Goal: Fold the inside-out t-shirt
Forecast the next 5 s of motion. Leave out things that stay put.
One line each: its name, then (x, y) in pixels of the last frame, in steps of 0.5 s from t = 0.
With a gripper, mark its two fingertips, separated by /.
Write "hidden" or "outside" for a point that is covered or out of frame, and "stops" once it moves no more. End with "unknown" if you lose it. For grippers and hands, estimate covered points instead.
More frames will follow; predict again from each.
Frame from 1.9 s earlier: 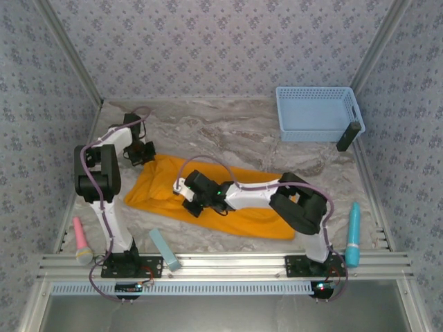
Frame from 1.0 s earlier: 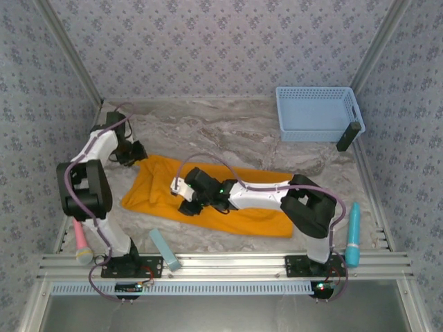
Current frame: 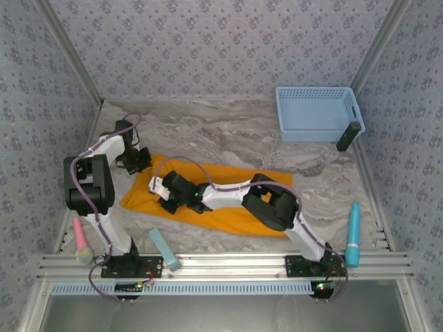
orange t-shirt: (208, 196) (206, 195) (203, 195) (203, 195) (203, 195) (203, 195) (203, 194) (203, 186) (199, 177) (198, 175) (199, 167)
robot's left gripper: (149, 169)/(149, 168) (143, 162)/(143, 162) (130, 171)/(139, 165) (144, 200)/(153, 193) (146, 198)/(146, 197) (134, 196)/(135, 195) (141, 179)/(147, 174) (146, 181)/(152, 178) (139, 184)/(148, 180) (147, 176)/(157, 175) (157, 187)/(167, 185)
robot's right gripper: (160, 198)/(160, 198) (163, 190)/(163, 190) (167, 197)/(173, 189) (176, 200)/(183, 190) (180, 198)/(181, 198) (186, 208)/(192, 199) (229, 175)/(239, 171) (253, 185)/(263, 185) (230, 146)/(241, 147) (247, 160)/(260, 167) (242, 136)/(250, 142)

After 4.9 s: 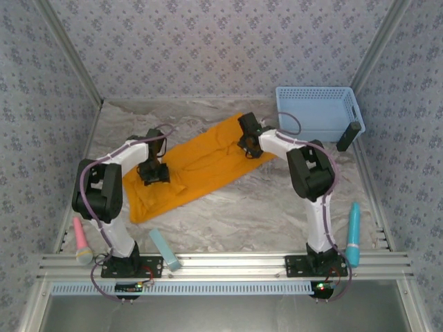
orange t-shirt: (197, 168) (205, 162) (209, 159) (208, 159) (227, 171) (232, 174) (232, 174) (231, 175) (232, 180) (236, 204) (238, 217)
robot's left gripper: (155, 185)/(165, 183) (194, 188)/(203, 187) (226, 183)/(235, 179) (143, 163)/(156, 154) (171, 183)/(184, 181) (210, 194)/(211, 213) (214, 219)/(204, 237) (213, 232)/(204, 244) (208, 238)/(208, 238) (218, 242)/(217, 243) (211, 200)/(211, 201)
robot's right gripper: (245, 145)/(253, 151) (229, 119)/(239, 125) (237, 137)/(248, 143) (185, 189)/(192, 189) (229, 217)/(238, 216) (248, 186)/(260, 176) (263, 237)/(256, 216) (261, 241)/(252, 225) (260, 234)/(259, 234) (264, 237)/(264, 236) (257, 198)/(257, 198)

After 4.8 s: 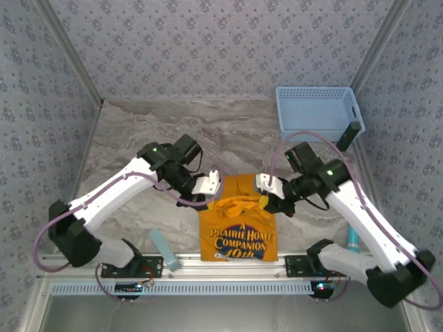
orange t-shirt: (238, 218) (237, 215) (236, 212) (235, 209) (237, 200) (237, 198) (237, 198) (234, 199) (229, 201) stops
robot's left gripper: (212, 209)/(211, 209) (213, 186)/(213, 186) (218, 170)/(218, 170) (222, 189)/(222, 190) (233, 160)/(233, 161) (219, 129)/(226, 145) (217, 156)/(233, 162) (203, 189)/(223, 191) (180, 182)/(202, 178) (184, 178)/(204, 172) (192, 175)/(210, 169)
robot's right gripper: (260, 208)/(260, 208) (257, 189)/(257, 189) (258, 181)/(258, 180) (261, 205)/(262, 204) (267, 178)/(267, 178) (284, 156)/(293, 152) (279, 168)/(287, 169) (261, 182)/(269, 183) (252, 168)/(264, 165) (251, 160)/(260, 155) (246, 171)/(252, 162)

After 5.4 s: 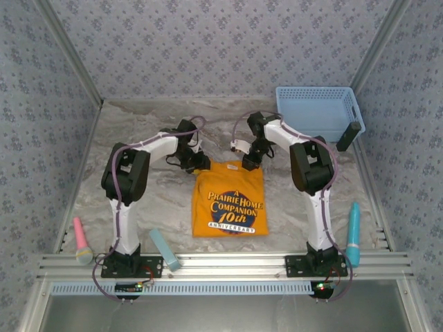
orange t-shirt: (229, 199) (230, 173) (234, 154) (232, 177) (230, 197) (231, 205) (234, 208) (235, 199) (228, 195) (224, 211) (222, 215)
robot's left gripper: (202, 173)/(209, 171) (210, 144)/(211, 145) (221, 166)/(221, 168) (223, 226)/(223, 228) (221, 223)/(221, 225) (218, 225)/(217, 226) (222, 226)/(222, 228) (213, 201)/(213, 202) (203, 189)/(204, 190) (200, 196)/(201, 196) (194, 196)/(195, 196)
robot's right gripper: (245, 170)/(246, 168) (246, 144)/(246, 143) (251, 155)/(251, 154) (264, 215)/(260, 198) (270, 229)/(264, 209) (270, 223)/(270, 223) (269, 234)/(269, 233) (262, 203)/(263, 203) (253, 195)/(253, 195) (258, 211)/(258, 211) (255, 205)/(255, 205)

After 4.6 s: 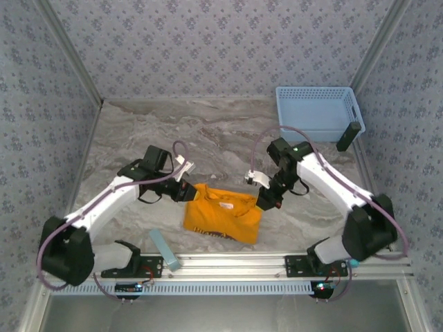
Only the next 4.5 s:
orange t-shirt: (223, 214) (222, 215) (222, 215) (221, 216) (221, 215) (218, 212) (216, 210) stops
robot's left gripper: (198, 195)/(199, 195) (194, 198)/(194, 198) (191, 204)/(195, 203) (179, 184)/(188, 183) (194, 218)/(197, 217) (198, 219)/(202, 218) (161, 181)/(184, 174) (129, 171)/(154, 171) (130, 165)/(154, 166) (127, 162)/(150, 160)
robot's right gripper: (256, 209)/(256, 208) (254, 205)/(254, 205) (257, 210)/(259, 207) (256, 191)/(261, 182) (244, 218)/(246, 217) (246, 216)/(248, 215) (267, 174)/(276, 174) (294, 169)/(319, 171) (294, 161)/(317, 161) (296, 159)/(319, 160)

